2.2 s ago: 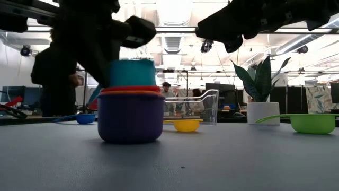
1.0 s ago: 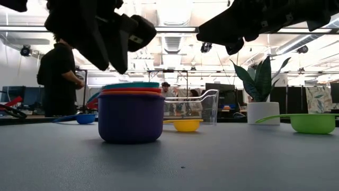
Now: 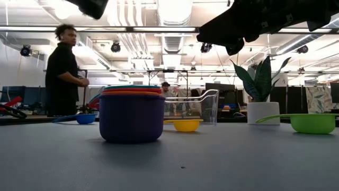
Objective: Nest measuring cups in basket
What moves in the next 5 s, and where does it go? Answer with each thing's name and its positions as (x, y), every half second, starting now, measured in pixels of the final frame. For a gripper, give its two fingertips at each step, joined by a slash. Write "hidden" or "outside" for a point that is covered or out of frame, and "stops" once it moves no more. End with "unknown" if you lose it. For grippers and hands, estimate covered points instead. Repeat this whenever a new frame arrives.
green measuring cup: (308, 123) (308, 123) (308, 123) (308, 123) (308, 123) (308, 123) (308, 123) (308, 123) (308, 123) (306, 121) (278, 99)
robot's left gripper: outside (85, 1)/outside (85, 9)/(78, 4) (86, 11)/(79, 6) (86, 11)/(79, 6) (86, 12)/(79, 8) (93, 19)/(88, 14) (93, 19)/(88, 14) (91, 32)/(86, 28) (91, 29)/(86, 25) (91, 29)/(86, 25)
robot's right gripper: (197, 31)/(196, 37) (196, 45)/(197, 50) (244, 67)/(246, 68) (278, 92)/(279, 92) (291, 96)/(292, 97) (284, 94)/(285, 94) (297, 104)/(296, 103) (297, 105)/(297, 105) (301, 108)/(302, 109) (308, 121)/(308, 120) (279, 92)/(279, 92)

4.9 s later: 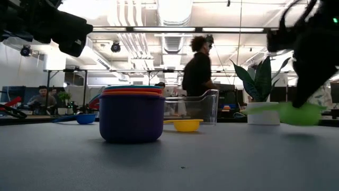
green measuring cup: (295, 113) (219, 59) (164, 48) (132, 66) (126, 86) (122, 98) stops
robot's left gripper: (91, 29)/(86, 25) (87, 24)/(82, 20) (81, 33)/(76, 29) (78, 35)/(73, 31) (78, 36)/(73, 32) (78, 37)/(73, 33) (80, 33)/(75, 28) (99, 24)/(93, 20) (114, 78)/(100, 75) (102, 95)/(82, 97) (109, 81)/(90, 81)
robot's right gripper: (292, 106)/(292, 106) (211, 26)/(211, 26) (165, 46)/(165, 46) (125, 65)/(125, 65) (123, 79)/(124, 80) (133, 60)/(138, 65) (142, 69)/(145, 72) (178, 41)/(179, 47) (194, 34)/(193, 41) (190, 35)/(189, 41) (190, 36)/(189, 42)

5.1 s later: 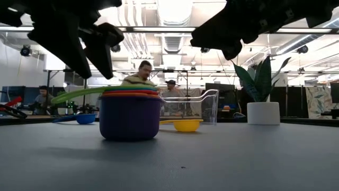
green measuring cup: (122, 98) (123, 96) (125, 95) (125, 95) (124, 98) (126, 98) (129, 98) stops
robot's left gripper: (108, 78)/(89, 78) (98, 86)/(78, 84) (102, 85)/(83, 85) (98, 100)/(77, 102) (100, 97)/(82, 99) (103, 94)/(89, 101) (114, 87)/(102, 97) (118, 88)/(107, 98) (110, 79)/(98, 85) (98, 66)/(89, 64) (86, 74)/(84, 74)

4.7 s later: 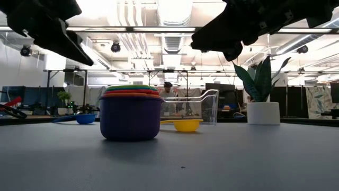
blue measuring cup: (82, 119) (82, 119) (82, 119) (82, 119) (78, 119) (82, 106) (84, 69) (100, 52) (118, 57) (125, 70) (129, 90)
robot's left gripper: (92, 65)/(86, 62) (86, 81)/(87, 82) (86, 97)/(90, 99) (85, 114)/(88, 117) (81, 122)/(82, 124) (91, 112)/(91, 112) (87, 72)/(87, 72) (94, 51)/(94, 51) (118, 60)/(118, 60) (118, 85)/(112, 85) (122, 78)/(110, 81)
robot's right gripper: (190, 39)/(190, 45) (190, 40)/(190, 45) (190, 40)/(190, 46) (190, 41)/(190, 46) (191, 42)/(190, 47) (191, 41)/(190, 47) (191, 42)/(190, 47) (189, 44)/(190, 49) (190, 45)/(190, 50) (190, 45)/(190, 50) (191, 49)/(192, 53)

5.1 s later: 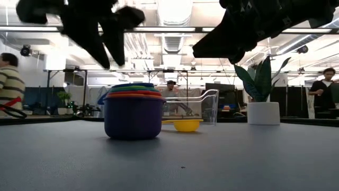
yellow measuring cup: (184, 125) (184, 125) (184, 125) (184, 125) (184, 125) (184, 125) (184, 125) (184, 125) (185, 122) (186, 116) (170, 70)
robot's left gripper: (120, 66)/(109, 67) (119, 12)/(113, 8) (112, 10)/(108, 5) (113, 16)/(108, 11) (117, 23)/(113, 20) (123, 27)/(120, 24) (125, 23)/(122, 19) (125, 25)/(122, 22) (125, 24)/(122, 20) (125, 24)/(122, 20) (116, 7)/(112, 2)
robot's right gripper: (192, 49)/(192, 54) (191, 51)/(192, 55) (187, 72)/(188, 74) (178, 59)/(180, 62) (179, 78)/(181, 80) (190, 94)/(191, 95) (191, 109)/(192, 108) (177, 130)/(178, 125) (177, 133)/(179, 128) (180, 128)/(180, 127) (163, 70)/(163, 70)

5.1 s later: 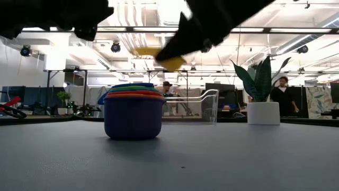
yellow measuring cup: (166, 59) (140, 30) (134, 51) (128, 71) (123, 87) (122, 90) (121, 90) (121, 90) (121, 90) (123, 90) (126, 90)
robot's left gripper: (113, 10)/(109, 5) (108, 10)/(104, 4) (107, 8)/(103, 3) (107, 11)/(103, 5) (108, 14)/(104, 9) (115, 26)/(111, 21) (126, 12)/(122, 8) (120, 22)/(117, 19) (81, 69)/(73, 66) (72, 101)/(68, 103) (98, 96)/(97, 98)
robot's right gripper: (156, 58)/(156, 58) (132, 25)/(132, 25) (129, 50)/(130, 50) (126, 56)/(128, 57) (125, 55)/(131, 59) (153, 51)/(156, 53) (181, 30)/(183, 32) (188, 38)/(189, 40) stops

